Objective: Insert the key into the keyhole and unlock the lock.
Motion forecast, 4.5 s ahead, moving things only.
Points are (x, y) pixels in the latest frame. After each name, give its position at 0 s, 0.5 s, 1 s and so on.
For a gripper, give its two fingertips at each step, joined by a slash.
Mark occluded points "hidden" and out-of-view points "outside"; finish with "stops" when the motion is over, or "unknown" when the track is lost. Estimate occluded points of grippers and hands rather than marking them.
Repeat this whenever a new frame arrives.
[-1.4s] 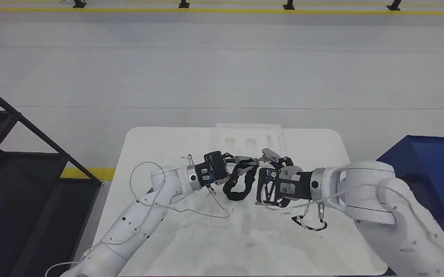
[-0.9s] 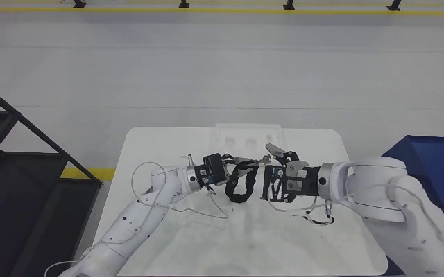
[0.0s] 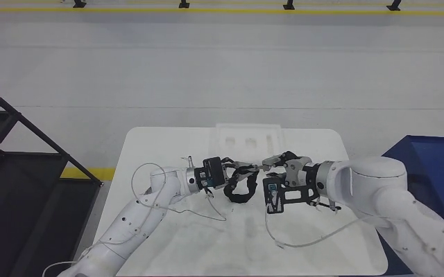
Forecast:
black sleeved chain lock: (241, 185) (241, 185) (246, 188) (250, 192) (247, 196) stops
small metal key: (264, 168) (264, 168) (262, 168) (260, 171) (256, 185) (255, 192) (256, 194) stops
robot's left gripper: (254, 167)/(254, 168) (253, 167)/(254, 169) (254, 168)/(254, 170) (247, 167)/(247, 168) (243, 183)/(243, 184) (240, 162)/(242, 192) (224, 121)/(226, 166) (211, 97)/(216, 142) (217, 84)/(221, 132) (217, 83)/(221, 132)
robot's right gripper: (268, 175)/(265, 157) (261, 167)/(261, 160) (258, 166)/(258, 165) (258, 188)/(271, 142) (255, 188)/(272, 146) (255, 184)/(269, 145) (258, 174)/(262, 130) (260, 152)/(264, 107) (268, 146)/(272, 99) (268, 146)/(272, 99)

